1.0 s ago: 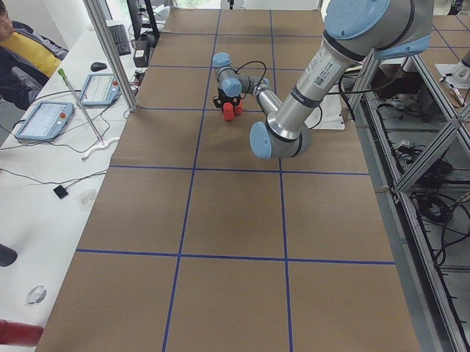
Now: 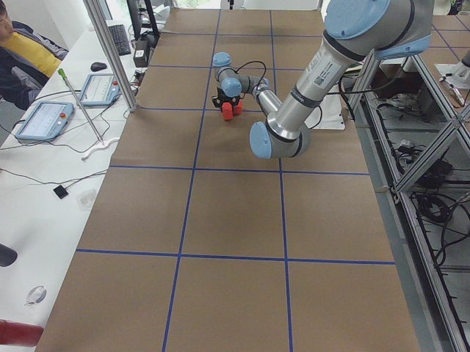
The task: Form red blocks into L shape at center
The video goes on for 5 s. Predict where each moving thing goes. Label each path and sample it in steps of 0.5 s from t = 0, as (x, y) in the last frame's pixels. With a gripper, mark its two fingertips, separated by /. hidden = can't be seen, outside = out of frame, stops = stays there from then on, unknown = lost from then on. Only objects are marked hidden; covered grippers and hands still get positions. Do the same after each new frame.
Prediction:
robot's left gripper: (223, 112)/(232, 111) (222, 111)/(232, 111) (220, 110)/(234, 109) (214, 105)/(230, 104) (191, 122)/(208, 116) (171, 175)/(185, 162) (176, 239)/(186, 218) (183, 257)/(192, 232) (186, 257)/(195, 233) (193, 252)/(200, 227) (194, 252)/(202, 227)

